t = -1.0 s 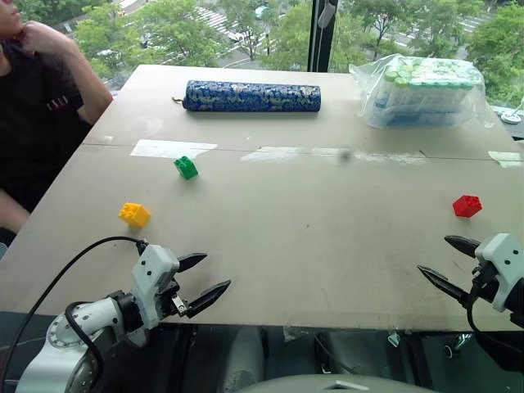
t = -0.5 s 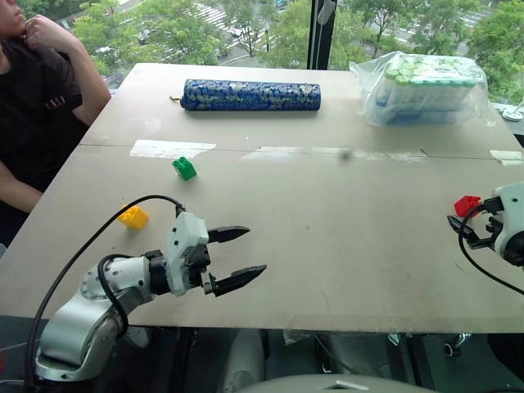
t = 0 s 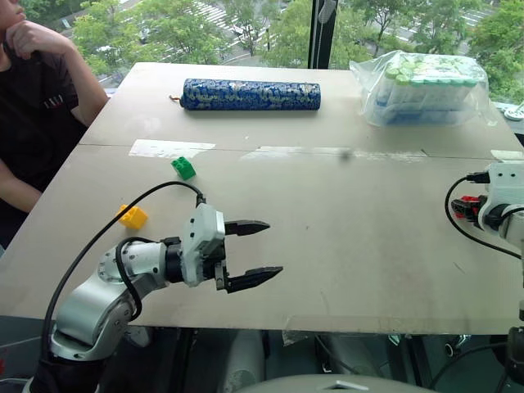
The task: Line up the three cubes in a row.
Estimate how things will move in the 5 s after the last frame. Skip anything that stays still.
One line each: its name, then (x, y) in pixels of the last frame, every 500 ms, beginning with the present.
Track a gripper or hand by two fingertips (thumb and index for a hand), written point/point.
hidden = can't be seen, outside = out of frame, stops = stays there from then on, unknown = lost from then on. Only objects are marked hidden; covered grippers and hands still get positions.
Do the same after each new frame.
red cube: (468, 206) (378, 183) (321, 202) (318, 210) (321, 208) (324, 207) stops
green cube: (184, 168) (176, 170) (183, 168) (181, 168) (184, 166) (188, 165) (204, 167) (231, 170) (265, 186) (270, 193) (274, 201)
yellow cube: (133, 217) (125, 221) (131, 217) (129, 218) (132, 216) (136, 213) (138, 212) (141, 210) hidden hidden (136, 208)
left gripper: (283, 268)/(270, 226) (277, 267)/(261, 228) (258, 279)/(240, 241) (255, 277)/(237, 237) (230, 228)/(204, 201) (204, 179)/(171, 165) (211, 171)/(188, 157) (236, 179)/(226, 165) (269, 198)/(266, 181) (273, 208)/(272, 185) (276, 217)/(279, 190)
right gripper: (451, 205)/(463, 199) (363, 189)/(377, 174) (313, 213)/(317, 192) (310, 219)/(314, 199) (307, 217)/(313, 183) (303, 215)/(313, 167) (317, 222)/(331, 172) (338, 234)/(357, 187) (359, 253)/(380, 207) (365, 260)/(385, 214) (371, 266)/(390, 221)
human hand: (10, 39)/(11, 46) (3, 54)/(6, 66) (2, 62)/(1, 67) (3, 66)/(1, 69) (9, 48)/(7, 46) (15, 30)/(13, 23) (12, 27)/(9, 13) (15, 28)/(12, 9) (5, 32)/(5, 17) (3, 34)/(3, 19) (1, 36)/(1, 21)

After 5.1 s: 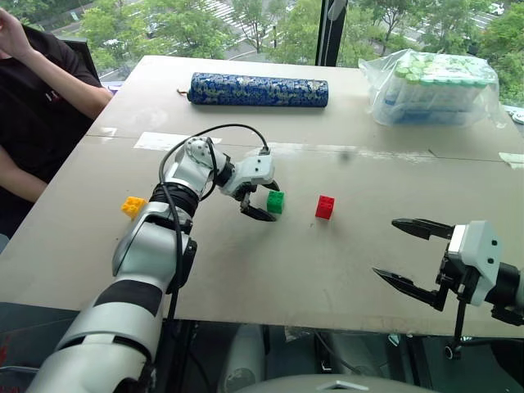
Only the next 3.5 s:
yellow cube: (136, 208) (130, 214) (142, 207) (137, 206) (202, 192) (222, 195) (232, 197) (236, 200)
left gripper: (277, 219)/(280, 191) (221, 199)/(209, 174) (148, 206)/(112, 205) (151, 207)/(132, 205) (210, 202)/(202, 187) (227, 204)/(222, 185) (234, 204)/(231, 180) (227, 201)/(223, 173)
right gripper: (372, 268)/(391, 222) (358, 260)/(373, 212) (342, 257)/(350, 205) (340, 264)/(348, 210) (345, 262)/(357, 210) (350, 258)/(365, 208) (354, 257)/(371, 208) (366, 261)/(384, 216)

